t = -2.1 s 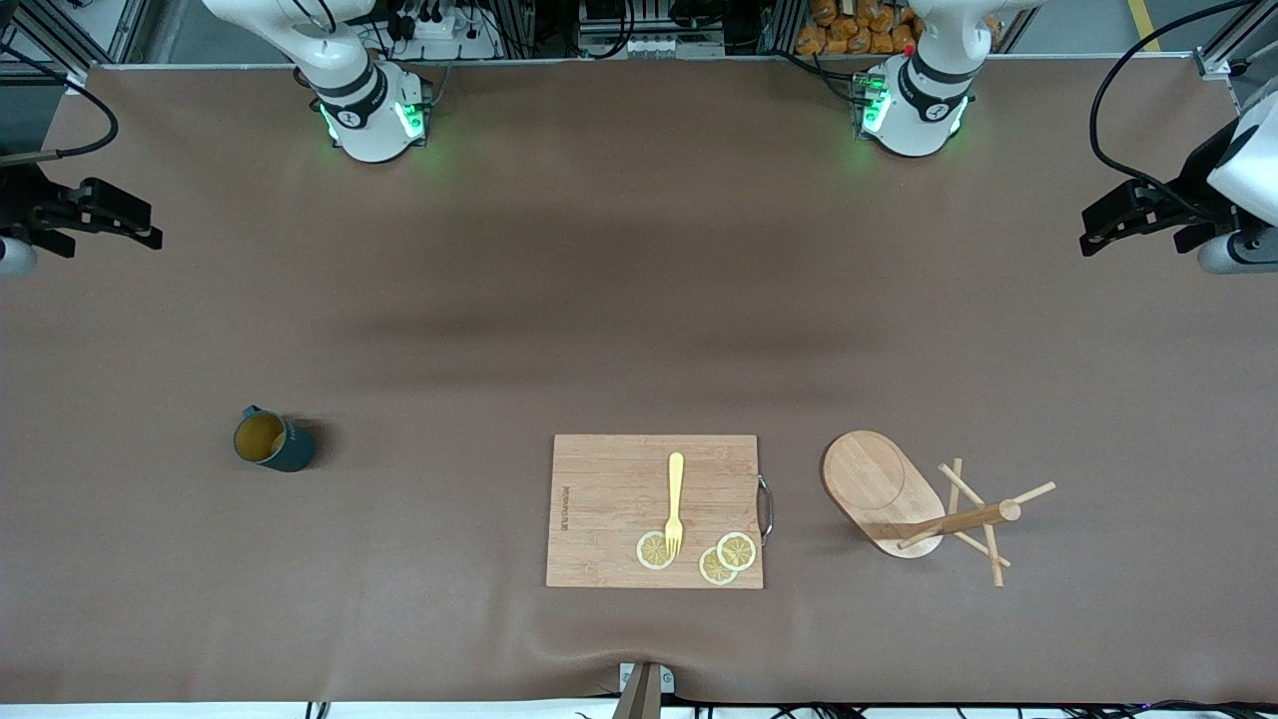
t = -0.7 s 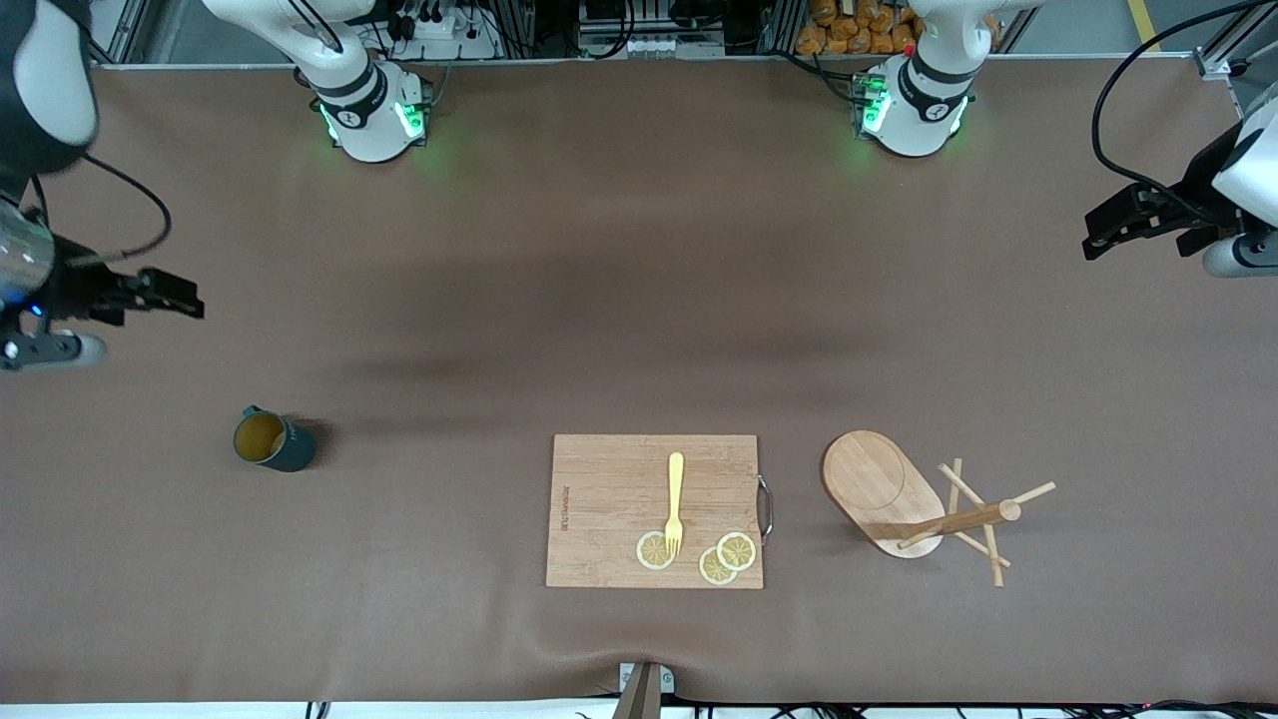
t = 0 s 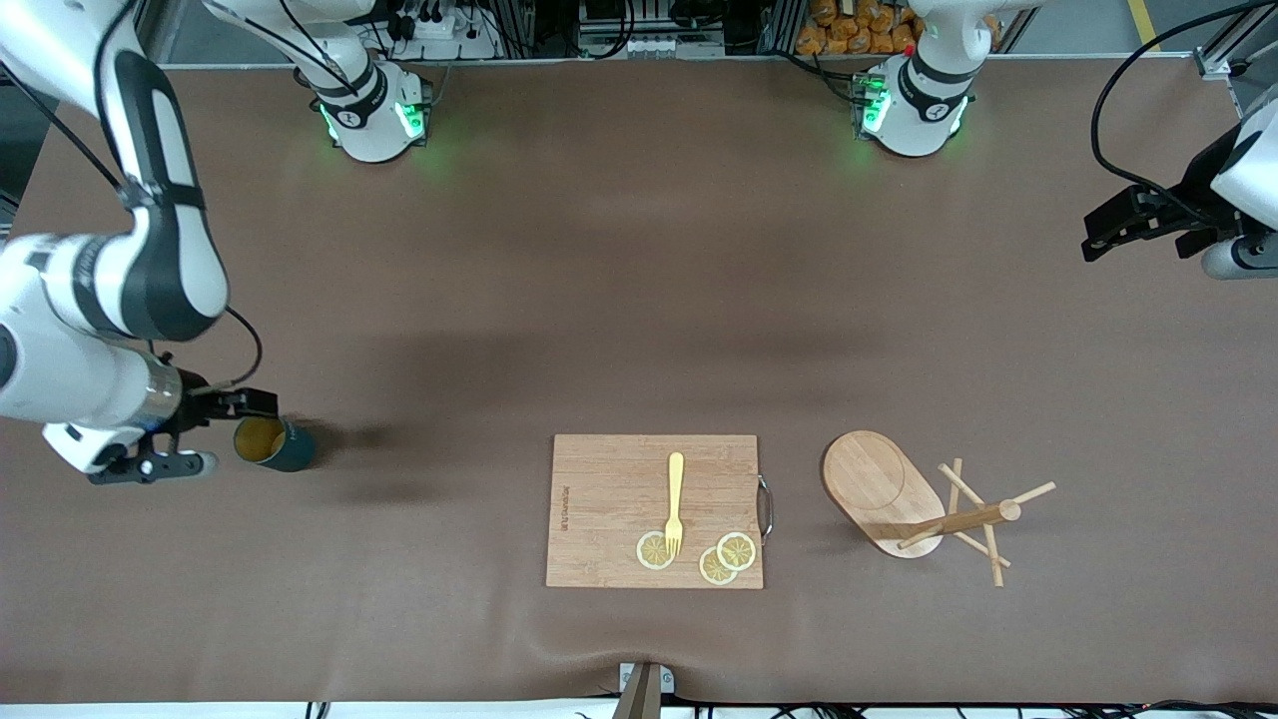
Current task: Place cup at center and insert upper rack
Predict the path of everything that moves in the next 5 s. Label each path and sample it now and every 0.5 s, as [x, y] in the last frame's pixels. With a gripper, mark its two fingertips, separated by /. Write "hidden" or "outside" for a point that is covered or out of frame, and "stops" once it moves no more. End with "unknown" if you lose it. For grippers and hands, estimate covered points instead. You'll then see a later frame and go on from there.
teal mug with yellow interior: [274, 439] [274, 439] [274, 439] [274, 439] [279, 441] [316, 451] hidden hidden [613, 310] [633, 273] [637, 265]
robot's right gripper: [206, 419]/[270, 413] [253, 447]/[310, 442] [252, 441]/[306, 437] [273, 437]/[309, 432] [290, 434]/[293, 433] [345, 439]/[348, 438] [454, 409]/[457, 407] [567, 346]/[570, 344] [627, 290]/[629, 288] [650, 254]/[652, 253] [653, 248]/[655, 246]

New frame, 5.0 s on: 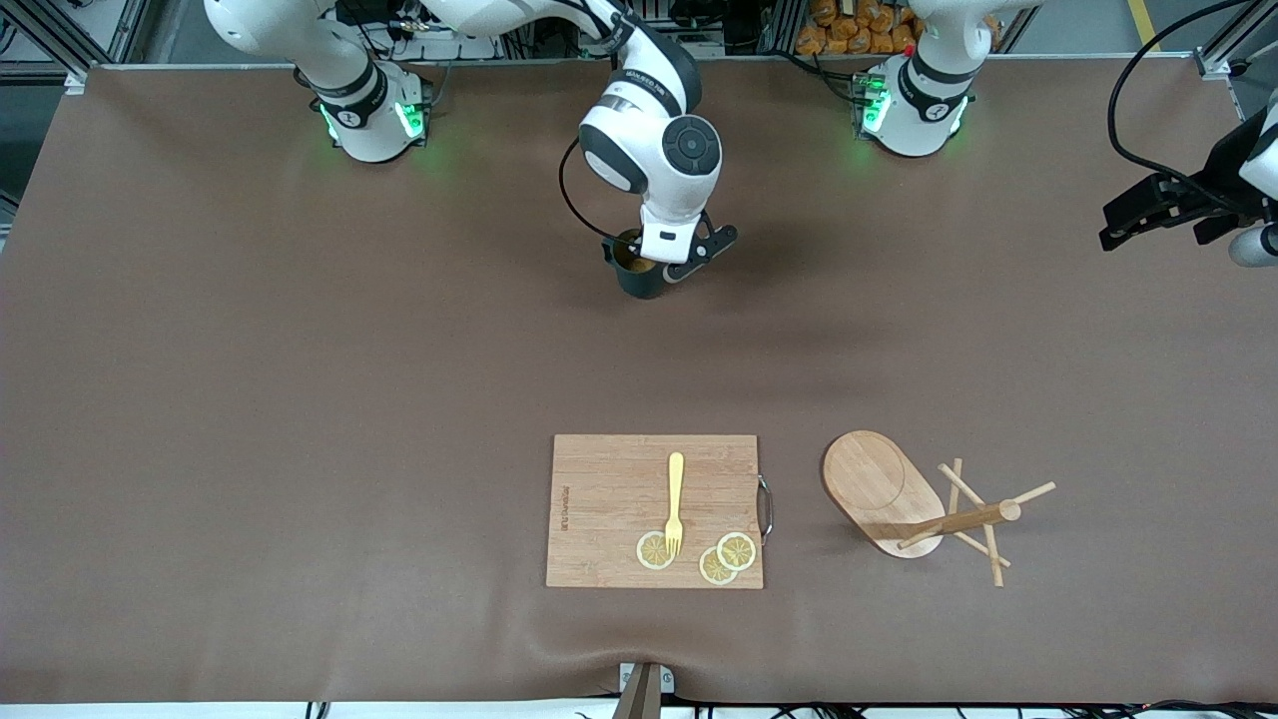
robot's left gripper: [1106, 244]/[1193, 237] [1108, 242]/[1195, 236] [1113, 239]/[1202, 232] [1114, 226]/[1206, 220] [1103, 223]/[1195, 219] [1078, 216]/[1168, 207] [1010, 200]/[1098, 186] [873, 164]/[955, 142] [773, 128]/[850, 101] [699, 120]/[770, 92] [634, 140]/[697, 110]
robot's right gripper: [653, 248]/[655, 246] [652, 246]/[655, 244] [651, 246]/[654, 244] [647, 251]/[665, 242] [644, 250]/[682, 226] [541, 282]/[584, 233] [312, 321]/[373, 270] [91, 309]/[173, 277] [27, 295]/[111, 278] outside/[89, 270] [22, 267]/[109, 260]

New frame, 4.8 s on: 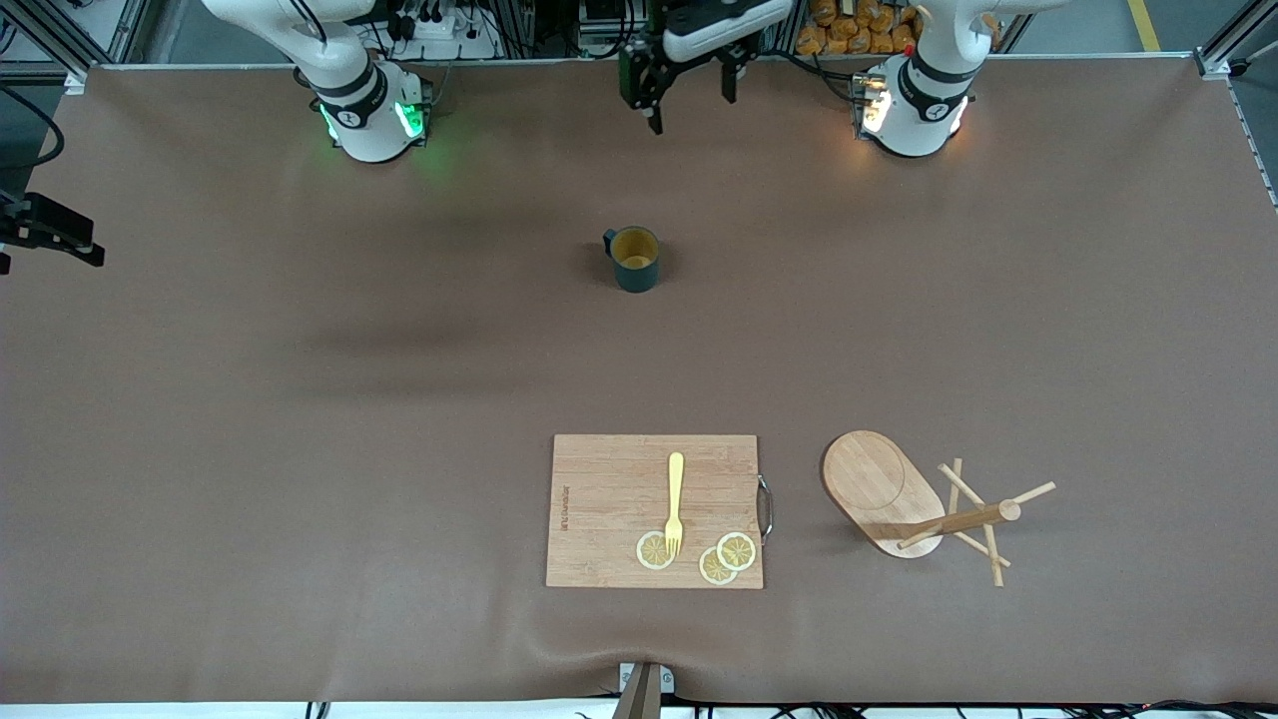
robot's left gripper: [658, 130]/[725, 101] [593, 164]/[649, 134] [576, 190]/[623, 159] [579, 193]/[622, 162] [576, 202]/[618, 177] [582, 224]/[625, 202] [586, 230]/[627, 209] [583, 242]/[624, 221] [594, 246]/[630, 226] [604, 250]/[636, 228] [607, 254]/[635, 234]
robot's right gripper: [9, 266]/[97, 258] [41, 269]/[123, 260] [50, 266]/[130, 257] [60, 266]/[139, 256] [67, 265]/[146, 254] stops

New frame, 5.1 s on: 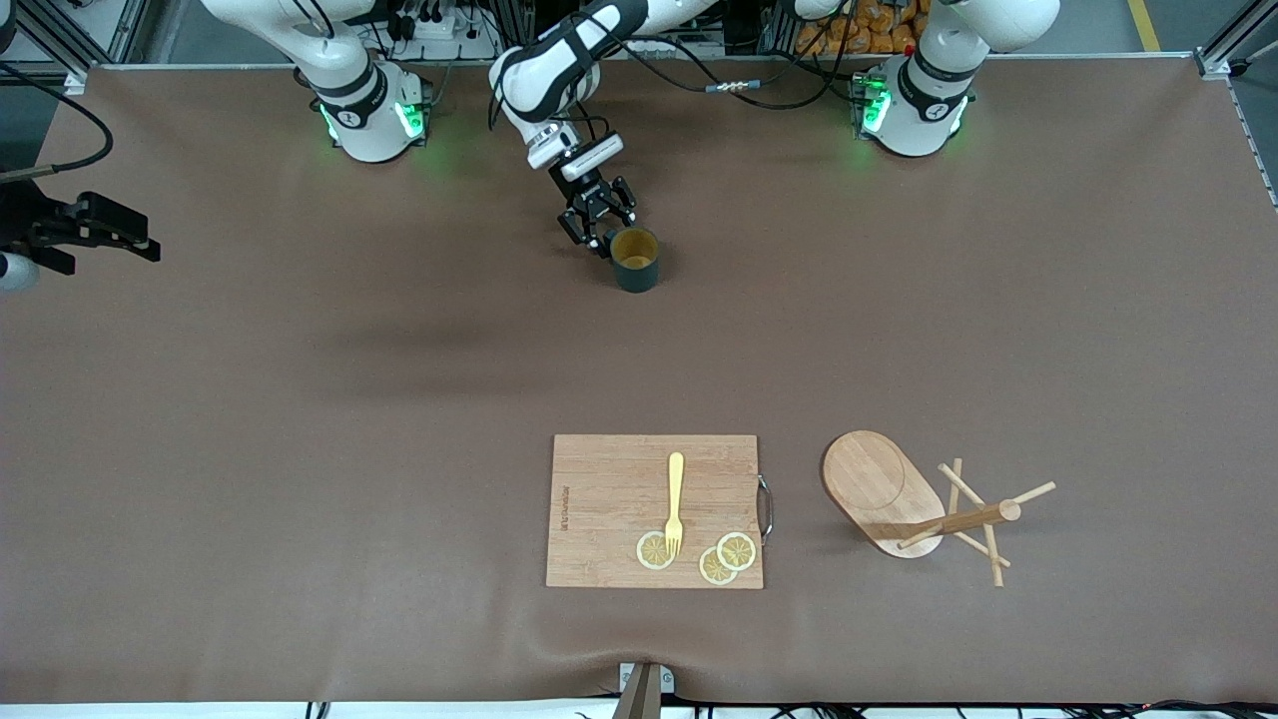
teal mug with yellow interior: [635, 260] [635, 260] [637, 259] [637, 258] [631, 248] [623, 231] [616, 214] [616, 203] [622, 187] [647, 184] [696, 216]
robot's left gripper: [607, 255]/[634, 235] [608, 257]/[632, 240] [614, 256]/[627, 246] [615, 257]/[623, 251] [602, 248]/[609, 242] [590, 232]/[597, 226] [575, 209]/[581, 202] [575, 202]/[581, 195] [579, 182]/[584, 174] [604, 168]/[609, 158] [649, 197]/[654, 185]
robot's right gripper: [75, 266]/[154, 253] [75, 266]/[154, 253] [75, 261]/[153, 258] [70, 261]/[148, 260] [70, 261]/[149, 260] [68, 265]/[147, 264] [57, 265]/[137, 265] [55, 265]/[136, 265] [45, 264]/[128, 264] stops

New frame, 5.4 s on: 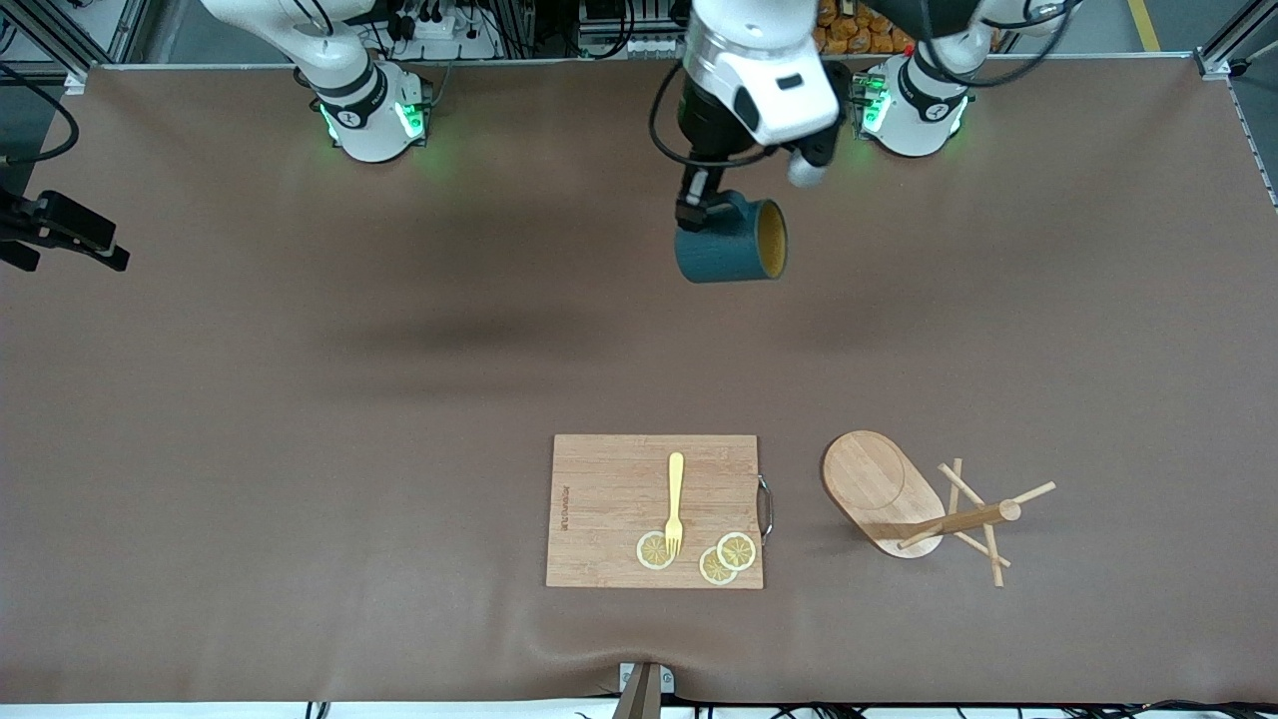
teal mug with yellow interior: [731, 240] [782, 277] [836, 306] [881, 334] [902, 365] [907, 385] [912, 406] [910, 418] [905, 431] [916, 445] [930, 456]
robot's left gripper: [685, 225]/[690, 211] [735, 259]/[739, 244] [802, 286]/[806, 270] [868, 312]/[871, 296] [897, 352]/[899, 335] [917, 379]/[919, 363] [926, 389]/[927, 374] [922, 404]/[923, 389] [919, 422]/[919, 406] [929, 437]/[929, 421] [947, 448]/[945, 431]
robot's right gripper: [38, 263]/[122, 263] [38, 263]/[122, 263] [24, 261]/[110, 261] [26, 261]/[112, 260] [39, 243]/[123, 243] [50, 223]/[132, 222] stops

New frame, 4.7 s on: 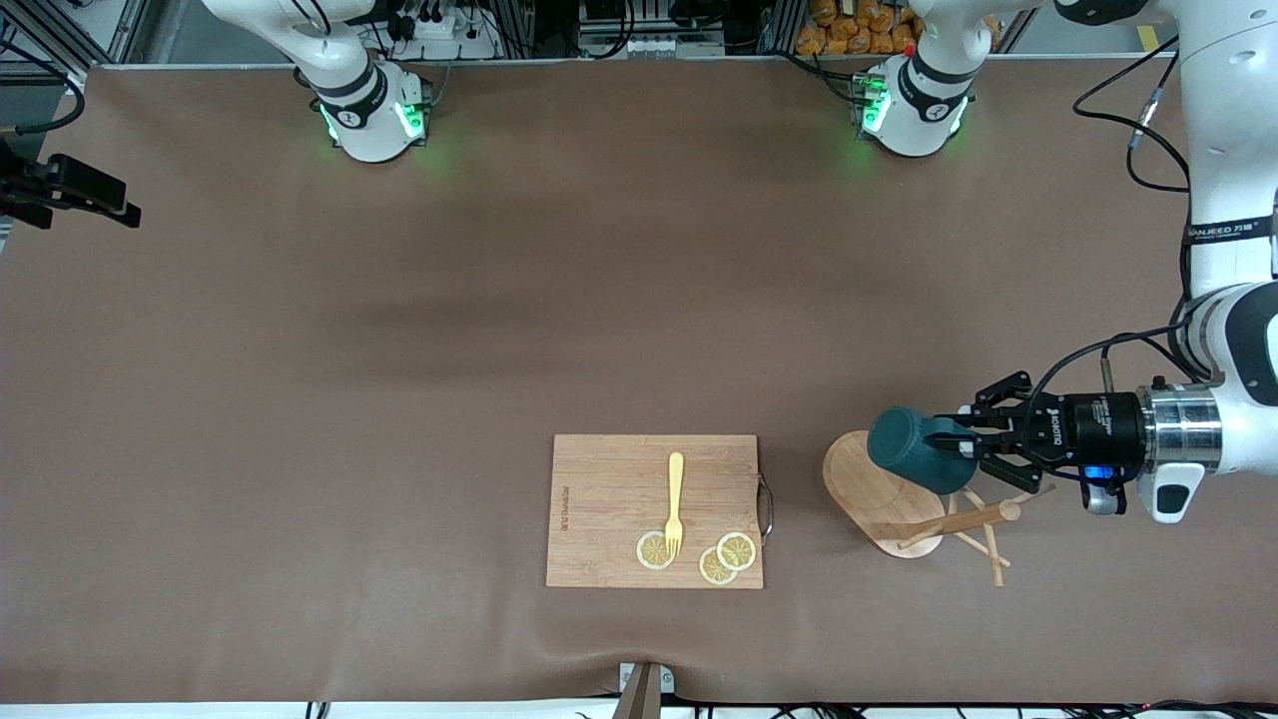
teal mug with yellow interior: [923, 449] [932, 460] [929, 472] [930, 476] [929, 477] [929, 479] stops
robot's left gripper: [937, 441]/[936, 425] [946, 453]/[945, 437] [942, 464]/[940, 448] [943, 469]/[941, 453] [941, 470]/[939, 454] [941, 471]/[939, 455] [947, 473]/[945, 457] [949, 473]/[947, 458] [952, 474]/[949, 458] [956, 488]/[948, 441] [989, 492]/[976, 422]
robot's right gripper: [53, 220]/[135, 219] [55, 220]/[137, 219] [56, 220]/[138, 218] [57, 220]/[139, 218] [58, 220]/[139, 218] [58, 220]/[140, 218] [56, 221]/[138, 220] [42, 225]/[124, 226] [34, 225]/[116, 226] [23, 227]/[107, 230] [19, 228]/[104, 231]

